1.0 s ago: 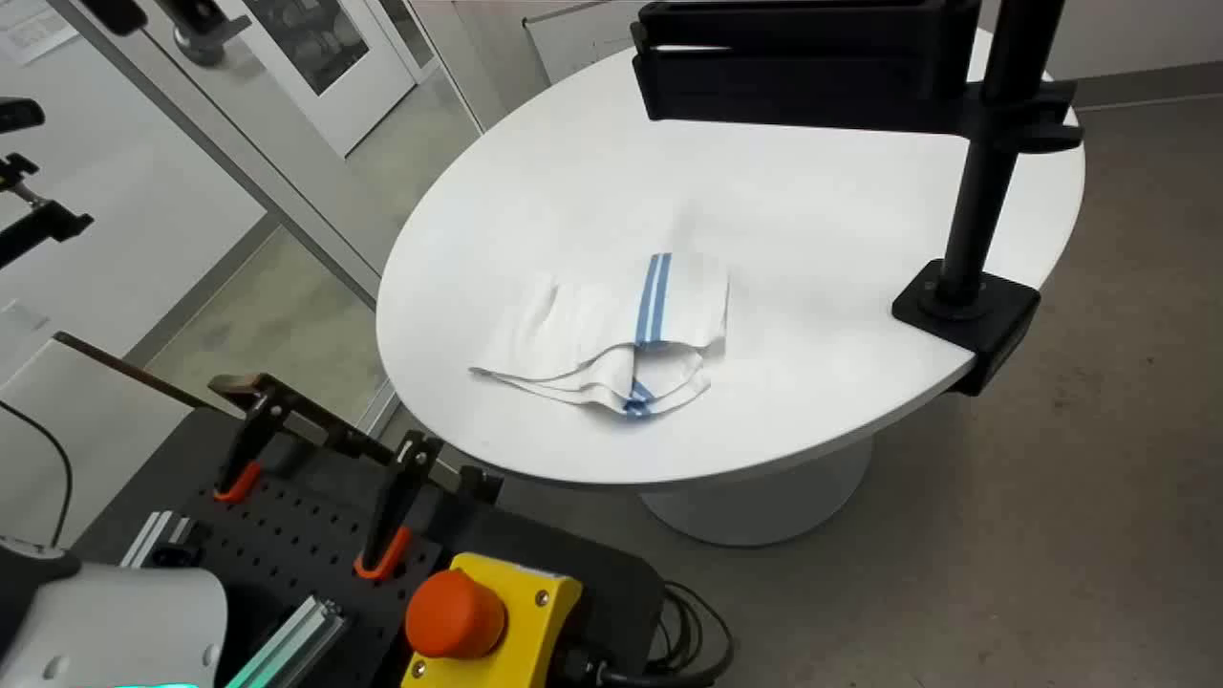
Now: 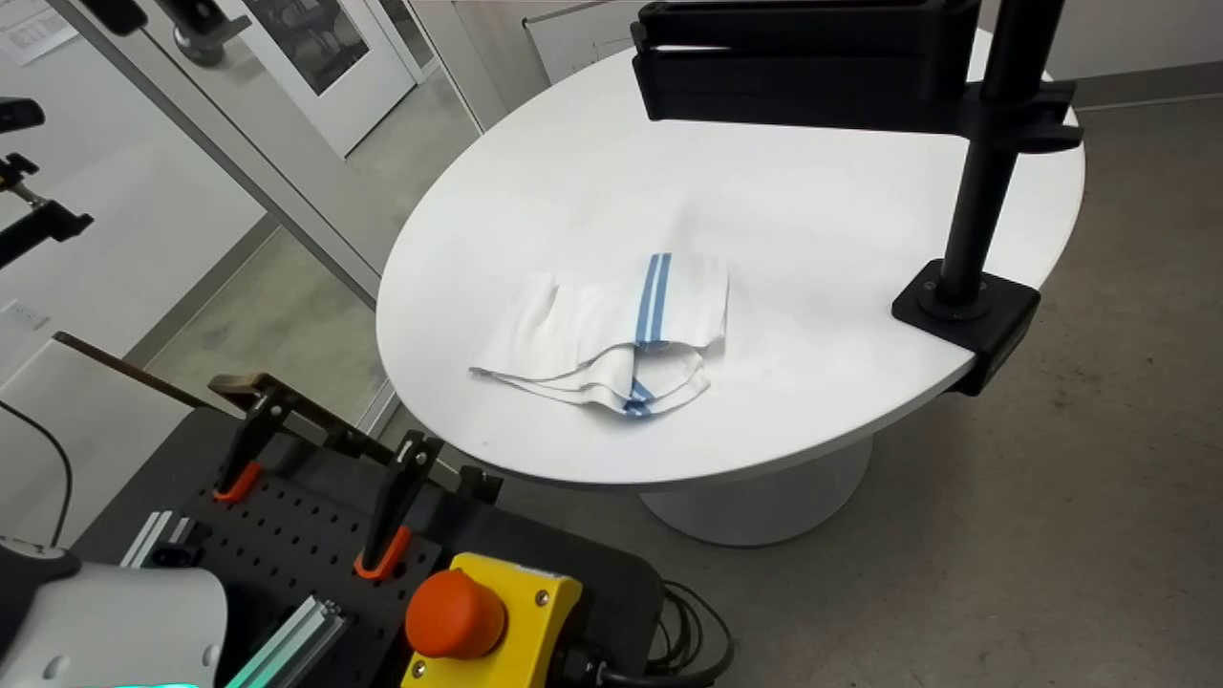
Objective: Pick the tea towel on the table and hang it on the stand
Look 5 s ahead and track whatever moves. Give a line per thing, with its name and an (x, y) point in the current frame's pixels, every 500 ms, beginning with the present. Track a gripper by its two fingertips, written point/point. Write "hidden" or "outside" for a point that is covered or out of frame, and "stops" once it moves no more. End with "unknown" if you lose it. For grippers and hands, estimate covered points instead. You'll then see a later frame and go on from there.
gripper: (220, 40)/(145, 32) (239, 31)/(174, 18) (382, 74)/(344, 41) (502, 229)/(484, 181) (569, 309)/(548, 253) (611, 302)/(583, 250) (605, 317)/(583, 267) (615, 334)/(600, 280) (615, 343)/(599, 290) (623, 356)/(607, 304) (635, 350)/(623, 312)

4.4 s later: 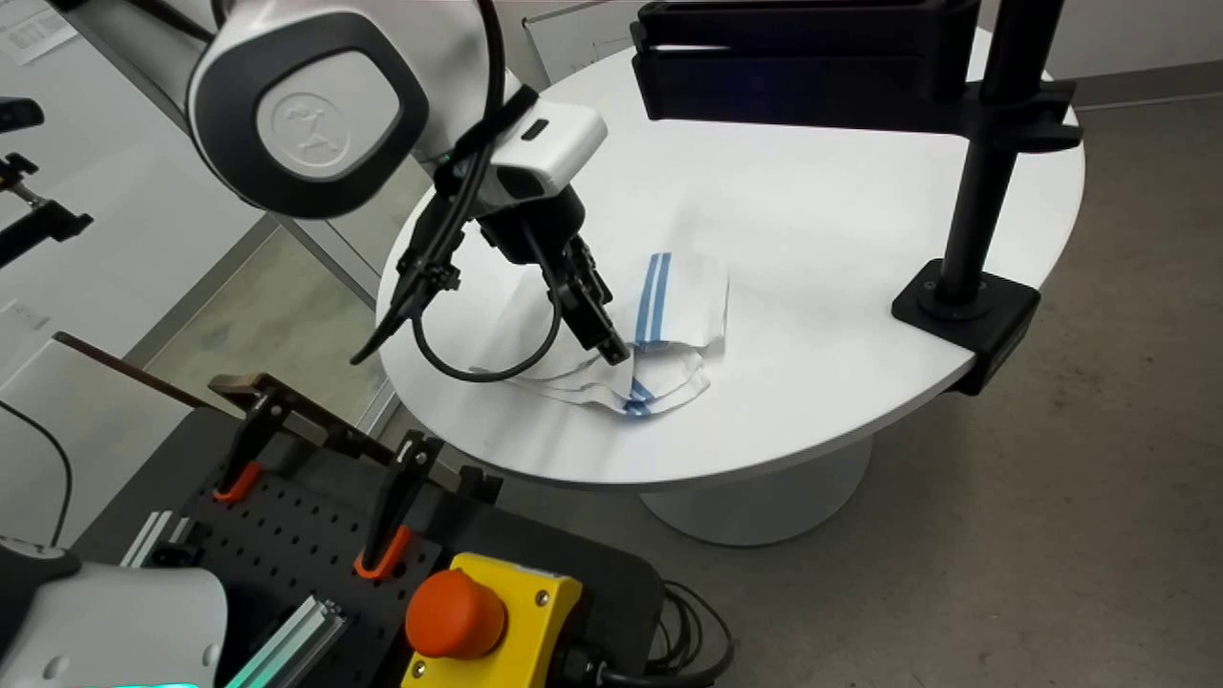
white tea towel with blue stripes: (615, 334) (617, 334) (618, 334) (619, 333) (619, 306) (592, 266) (617, 157) (615, 122) (645, 80) (675, 78) (682, 94)
gripper: (621, 356)/(605, 304) (634, 352)/(619, 309) (639, 339)/(635, 326) (641, 324)/(641, 324) (620, 206)/(619, 205) (539, 119)/(539, 118) outside outside outside outside outside

